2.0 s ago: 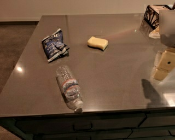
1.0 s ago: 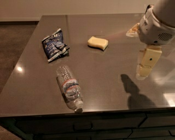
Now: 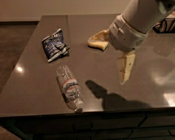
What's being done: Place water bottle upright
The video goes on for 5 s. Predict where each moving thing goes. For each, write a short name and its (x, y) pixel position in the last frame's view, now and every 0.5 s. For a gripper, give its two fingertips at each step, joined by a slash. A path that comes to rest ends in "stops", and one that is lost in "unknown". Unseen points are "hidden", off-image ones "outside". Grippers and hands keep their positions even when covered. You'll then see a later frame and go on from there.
clear plastic water bottle: (69, 85) (69, 85) (69, 85) (69, 85) (69, 85) (69, 85) (69, 85) (69, 85) (68, 86) (68, 80) (68, 74)
robot gripper with cream fingers: (88, 41)/(122, 84) (68, 53)/(112, 89) (54, 65)/(105, 91) (49, 74)/(100, 89) (48, 81)/(99, 87) (48, 87)/(98, 86) (48, 94)/(98, 86) (49, 96)/(92, 89) (56, 97)/(80, 94) (56, 89)/(78, 90) (56, 82)/(77, 86)

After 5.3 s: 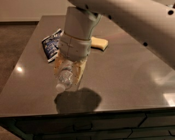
clear plastic water bottle: (68, 70) (67, 63) (66, 57) (66, 52) (69, 49) (73, 49) (76, 51) (76, 53) (77, 55) (77, 57) (77, 59)
robot gripper with cream fingers: (57, 78)/(76, 84) (54, 61)/(69, 73) (54, 51)/(63, 64) (55, 44)/(58, 56) (60, 41)/(59, 51) (66, 40)/(63, 48) (71, 40)/(68, 48) (73, 42)/(70, 50) (74, 44)/(72, 52) (75, 46)/(72, 55) (76, 47)/(73, 57)

